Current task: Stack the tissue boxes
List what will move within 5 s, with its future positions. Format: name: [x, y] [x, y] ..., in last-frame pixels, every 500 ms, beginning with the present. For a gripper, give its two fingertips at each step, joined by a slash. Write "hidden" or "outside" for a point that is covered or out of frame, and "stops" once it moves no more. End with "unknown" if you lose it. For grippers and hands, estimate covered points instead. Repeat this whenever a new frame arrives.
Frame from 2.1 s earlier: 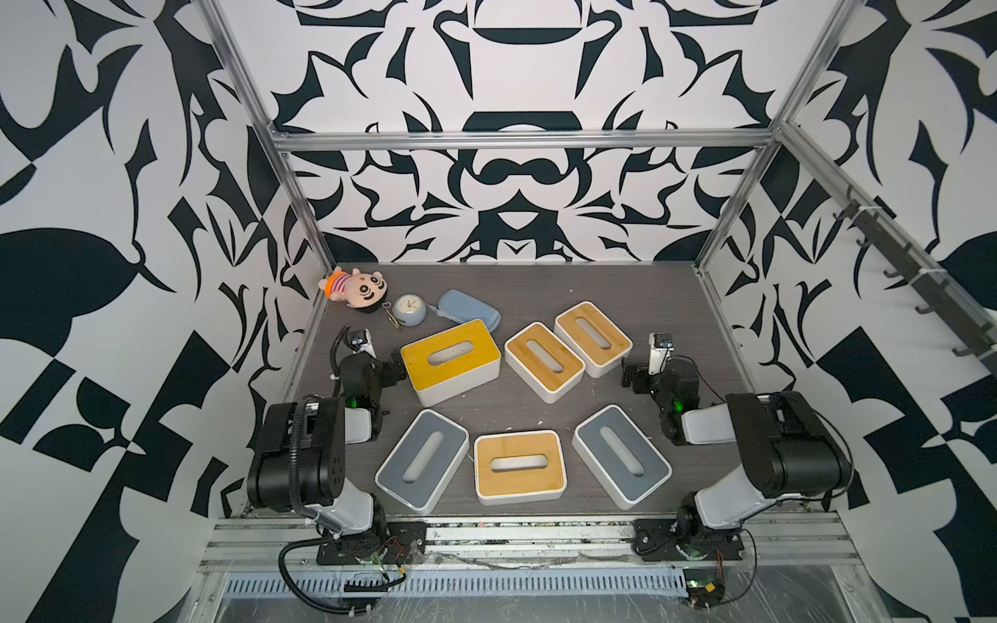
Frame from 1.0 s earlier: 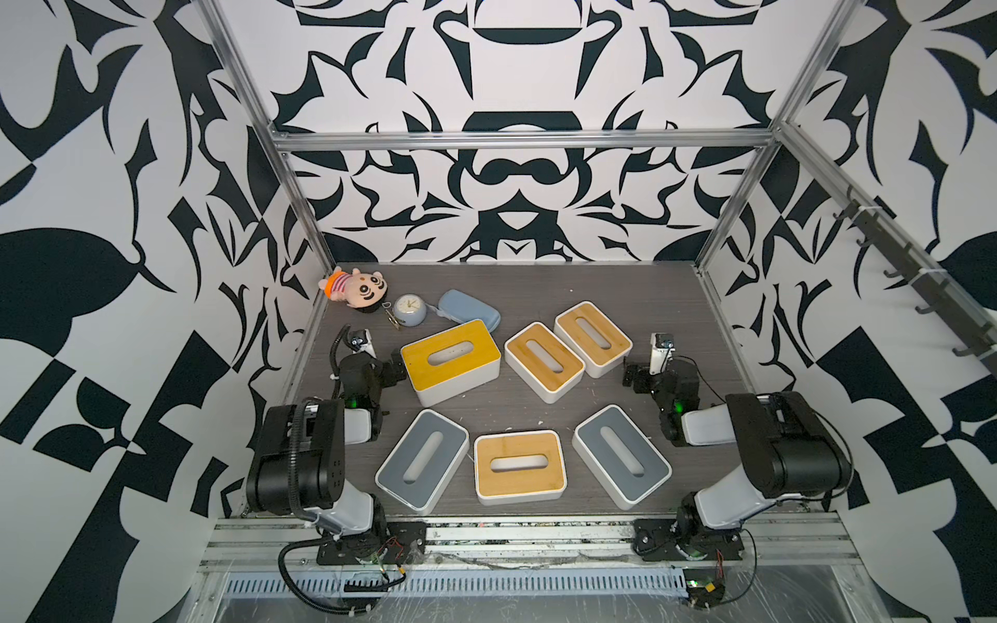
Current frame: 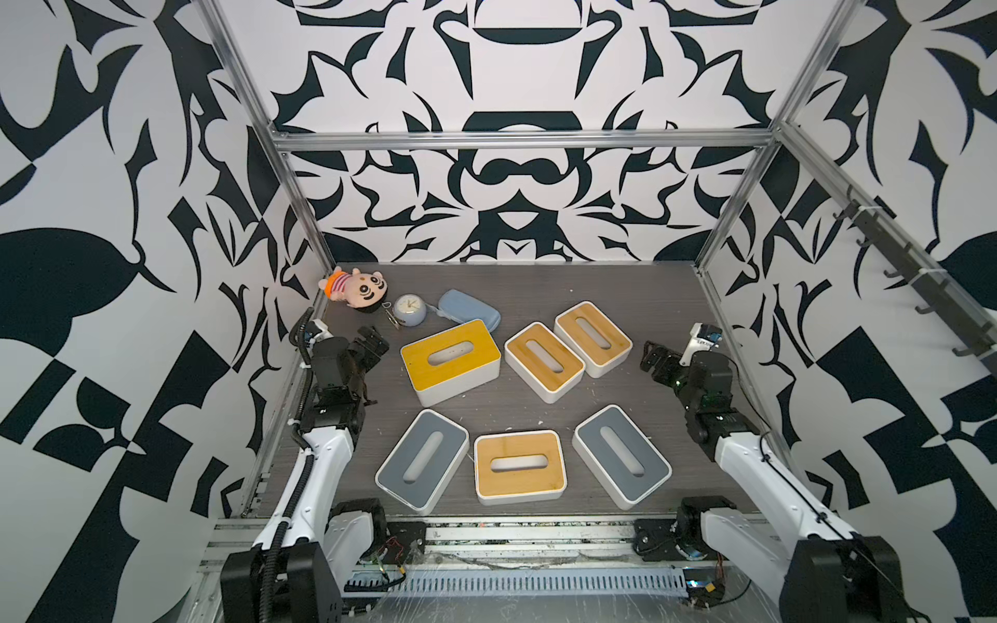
yellow-lid tissue box: [450, 361] [450, 361] [450, 361] [451, 361] [452, 361] [464, 357] [486, 354] [501, 353] stops
wooden-lid white tissue box: [544, 361] [544, 361] [544, 361] [544, 361] [544, 361] [547, 361] [566, 369] [579, 375] stops
wooden-lid white tissue box: [594, 338] [594, 338] [594, 338] [594, 338] [594, 338] [594, 338] [602, 336] [612, 336] stops
robot's left gripper: [341, 353]/[371, 325] [361, 375]/[384, 342] [376, 391]/[398, 357] [392, 391]/[413, 357] [406, 376]/[427, 345] [422, 359]/[445, 331] [446, 346]/[471, 322] [457, 344]/[481, 320] [459, 353]/[484, 328] [457, 352]/[482, 328] [451, 353]/[477, 328]
robot's right gripper: [648, 344]/[683, 359] [608, 349]/[639, 363] [530, 355]/[563, 360] [483, 352]/[517, 355] [465, 349]/[498, 352] [472, 358]/[505, 359] [494, 371]/[528, 371] [518, 359]/[552, 363] [510, 349]/[543, 354] [510, 345]/[542, 350] [528, 346]/[563, 349]

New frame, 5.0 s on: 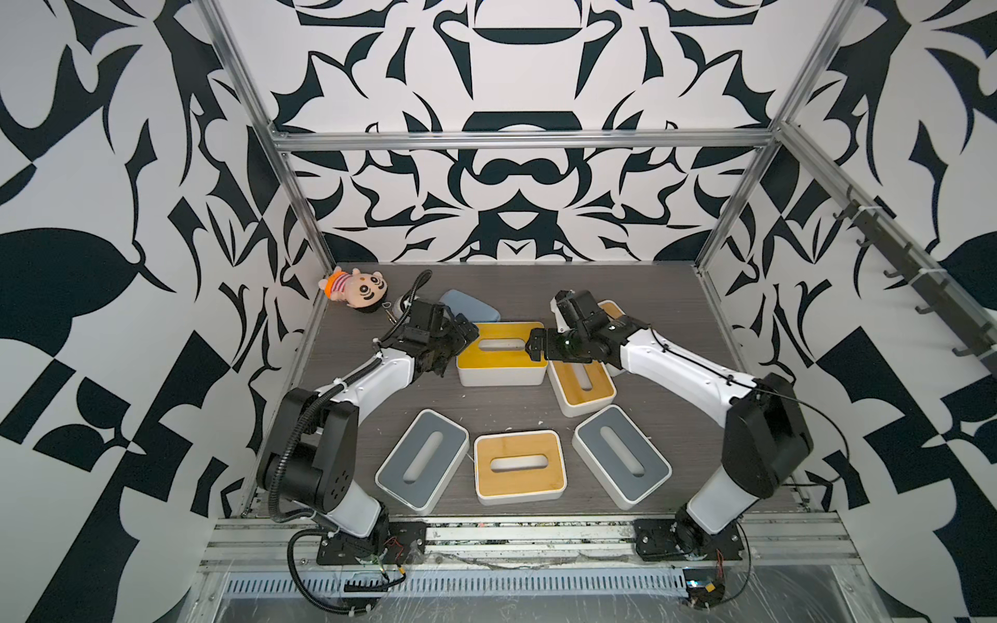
wooden-lid white tissue box: [581, 377] [581, 377] [581, 377] [581, 377] [582, 377] [590, 376] [596, 364] [578, 338] [541, 339] [525, 339] [520, 341]
robot's left gripper: [452, 354]/[477, 329] [456, 355]/[484, 332] [460, 357]/[491, 335] [458, 357]/[488, 335] [457, 360]/[488, 338] [457, 360]/[488, 338] [458, 355]/[488, 334] [448, 350]/[479, 327] [440, 363]/[470, 339] stops
robot's right gripper: [525, 346]/[560, 349] [559, 371]/[588, 369] [557, 384]/[582, 381] [553, 387]/[578, 382] [554, 383]/[573, 379] [564, 382]/[581, 379] [573, 370]/[591, 368] [551, 346]/[570, 341] [515, 345]/[532, 339] [501, 346]/[518, 340] [495, 353]/[513, 344]

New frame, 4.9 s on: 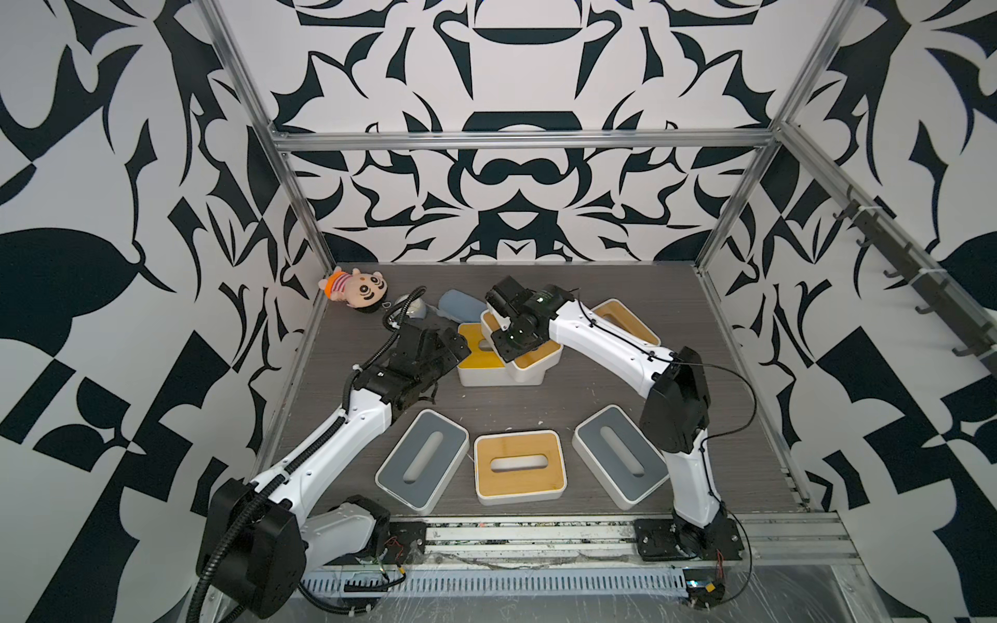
robot's left gripper: [434, 365]/[465, 340] [432, 363]/[464, 338] [433, 330]/[467, 309] [455, 307]/[489, 292] [477, 303]/[507, 289] [487, 310]/[515, 295] [482, 323]/[510, 308] [467, 336]/[497, 319] [463, 337]/[492, 317] [462, 332]/[490, 311] [458, 329]/[488, 308]
robot's right gripper: [498, 351]/[514, 343] [494, 351]/[517, 339] [519, 350]/[551, 340] [541, 365]/[570, 370] [531, 360]/[556, 371] [530, 354]/[554, 366] [529, 342]/[554, 355] [518, 332]/[543, 343] [509, 321]/[536, 332] stops

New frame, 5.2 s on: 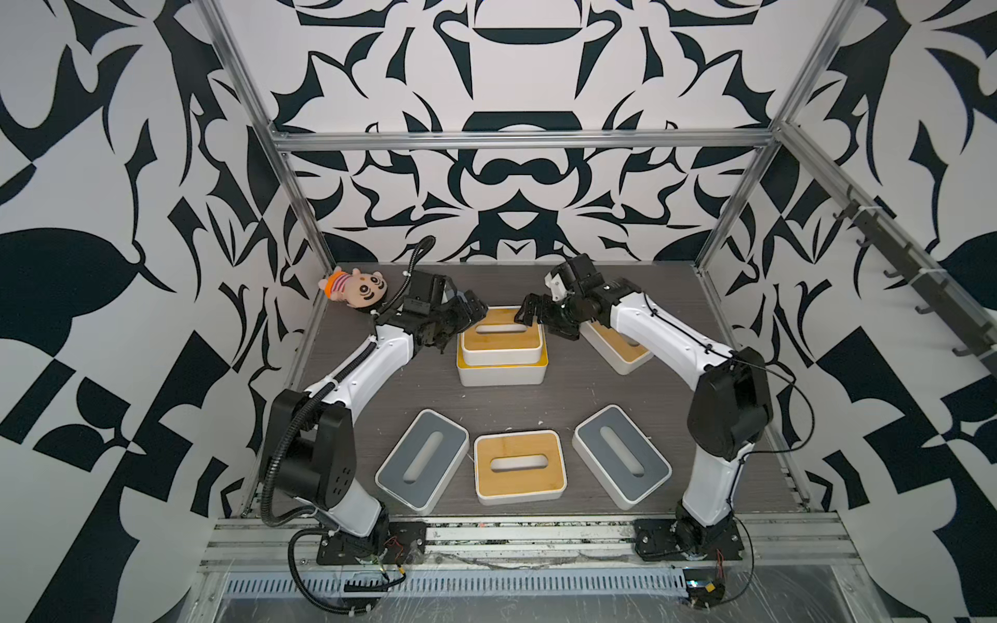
wooden-lid white tissue box: [622, 335] [622, 335] [622, 335] [622, 335] [622, 335] [619, 338] [614, 342] [616, 344] [621, 345] [621, 341] [605, 320]
robot's left gripper: [457, 328]/[487, 307] [452, 327]/[482, 306] [469, 331]/[502, 313] [484, 333]/[519, 317] [489, 332]/[525, 317] [484, 331]/[521, 317] [480, 328]/[517, 314] [479, 328]/[517, 314] [479, 328]/[517, 314] [476, 326]/[514, 312] [459, 328]/[497, 312]
robot's right gripper: [514, 318]/[545, 329] [554, 310]/[587, 321] [592, 324]/[626, 338] [598, 327]/[630, 341] [593, 326]/[624, 337] [591, 332]/[621, 340] [589, 345]/[614, 347] [593, 342]/[611, 342] [594, 342]/[611, 342] [599, 337]/[616, 338] [583, 317]/[601, 316]

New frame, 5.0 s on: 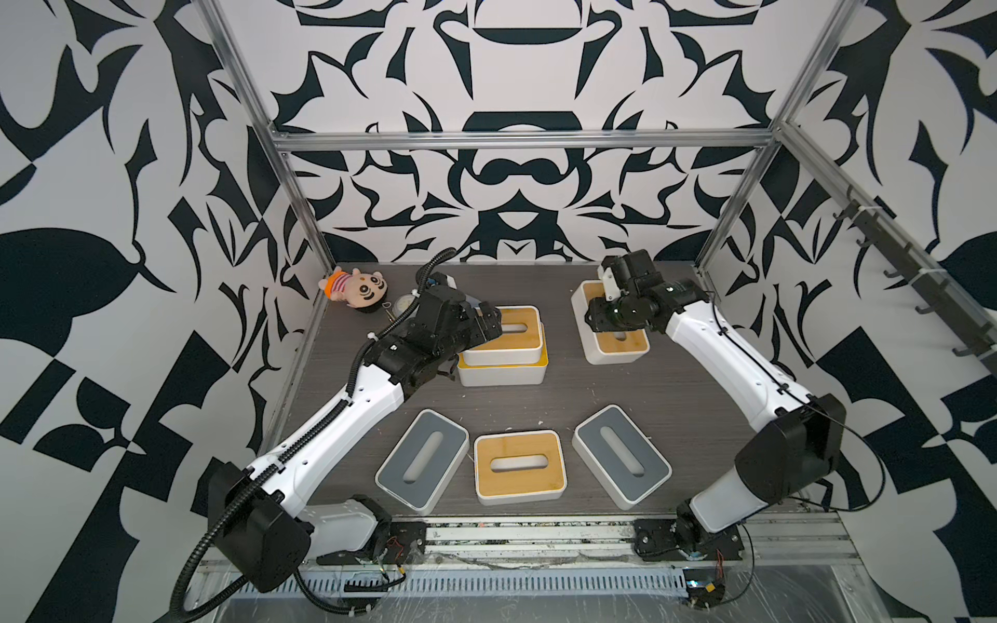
wooden-lid white tissue box: [609, 321] [553, 313] [525, 317] [517, 323] [509, 329] [508, 327] [506, 326] [506, 326] [504, 325] stops
robot's left gripper: [461, 328]/[498, 312] [443, 333]/[479, 315] [430, 342]/[463, 320] [427, 345]/[459, 321] [427, 345]/[459, 321] [423, 333]/[456, 310] [430, 298]/[465, 279] [455, 290]/[488, 275] [469, 296]/[499, 281] [464, 310]/[494, 294] [462, 315]/[491, 297]
robot's right gripper: [587, 318]/[605, 318] [529, 310]/[547, 304] [488, 324]/[504, 314] [483, 331]/[498, 321] [483, 333]/[501, 320] [484, 322]/[507, 305] [530, 331]/[559, 327] [527, 342]/[550, 348] [517, 335]/[539, 344] [520, 319]/[541, 330] [521, 303]/[542, 316]

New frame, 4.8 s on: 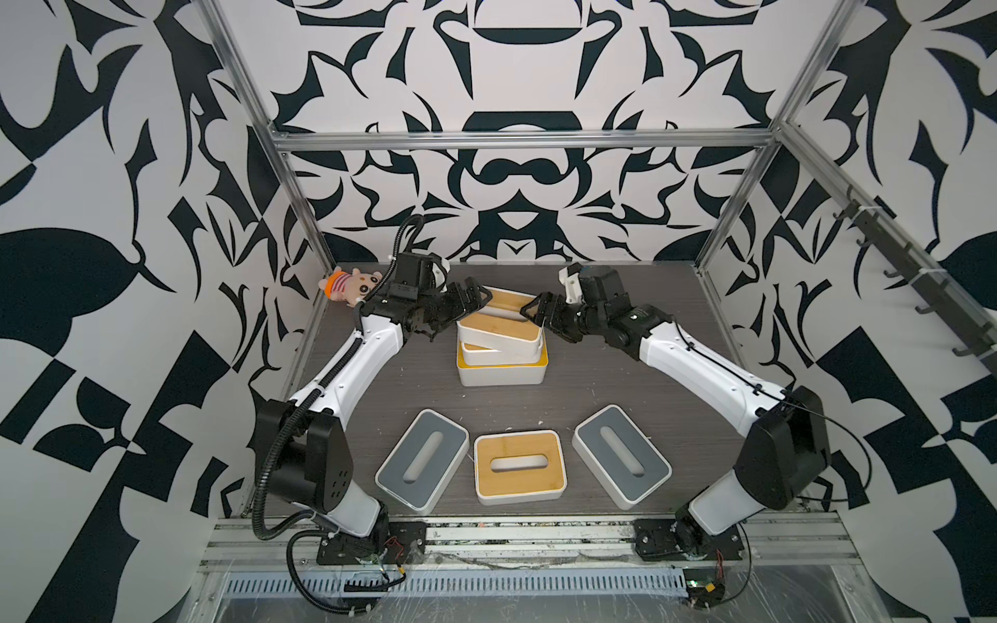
robot's left gripper: [463, 313]/[492, 296] [459, 315]/[489, 296] [460, 318]/[490, 299] [460, 326]/[491, 308] [461, 326]/[492, 308] [460, 327]/[491, 309] [458, 329]/[490, 310] [448, 332]/[483, 314] [471, 352]/[512, 346] [501, 391]/[543, 404] [511, 416]/[549, 444]
robot's right gripper: [521, 310]/[542, 322] [518, 301]/[540, 314] [518, 303]/[539, 315] [517, 305]/[539, 317] [518, 307]/[540, 318] [517, 308]/[539, 319] [515, 309]/[538, 319] [530, 315]/[555, 323] [549, 355]/[575, 361] [559, 387]/[584, 394] [567, 388]/[590, 399]

